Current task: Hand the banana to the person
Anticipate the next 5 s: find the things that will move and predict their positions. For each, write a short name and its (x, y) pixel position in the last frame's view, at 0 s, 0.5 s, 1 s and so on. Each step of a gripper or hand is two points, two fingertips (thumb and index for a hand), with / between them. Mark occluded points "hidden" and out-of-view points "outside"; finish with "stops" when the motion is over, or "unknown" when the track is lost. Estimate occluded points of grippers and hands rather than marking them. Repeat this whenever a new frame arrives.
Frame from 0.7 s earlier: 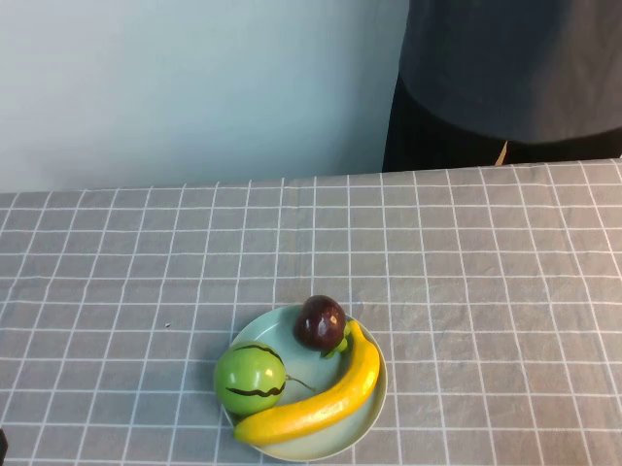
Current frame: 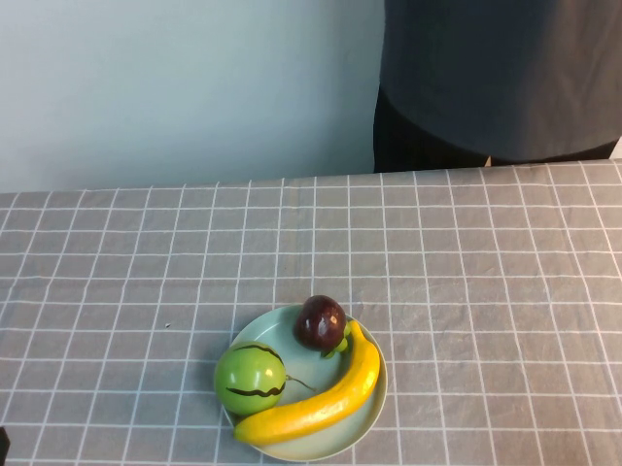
yellow banana: (321, 403) (321, 403) (321, 403) (321, 403) (321, 403) (321, 403) (321, 403) (320, 400) (316, 388) (327, 255) (340, 158)
green striped toy watermelon: (250, 379) (250, 379) (250, 379) (250, 379) (250, 379) (250, 379) (250, 379) (250, 376) (254, 358) (253, 360) (250, 368)
person's hand: outside outside outside outside outside outside outside outside outside (284, 124)/(328, 172) (265, 152)/(325, 208)
robot's left gripper: outside outside outside (48, 417)/(49, 417) (274, 410)/(274, 410) (335, 402)/(355, 444) (337, 381)/(353, 428) (339, 393)/(353, 436) (337, 407)/(347, 432) (353, 228)/(365, 257) (375, 141)/(386, 170)

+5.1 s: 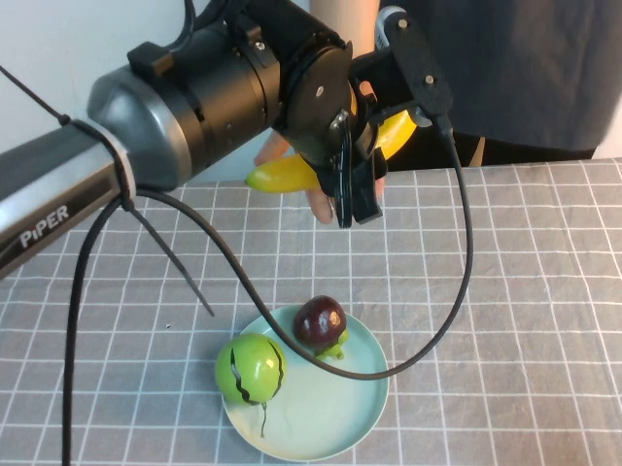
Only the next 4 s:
yellow banana: (341, 155) (332, 152) (339, 150) (336, 136) (333, 125) (332, 125) (328, 138) (319, 161) (316, 173)
person's hand: (259, 161)/(325, 219) (267, 153)/(328, 213) (263, 153)/(333, 209) (280, 140)/(324, 195) (294, 130)/(315, 183) (299, 133)/(314, 183) (296, 148)/(309, 194) (286, 172)/(301, 214) (279, 184)/(298, 225)
robot's left gripper: (374, 142)/(385, 171) (364, 143)/(374, 172) (337, 92)/(364, 154) (191, 129)/(195, 133) (68, 300)/(69, 301) (32, 308)/(32, 308) outside outside outside

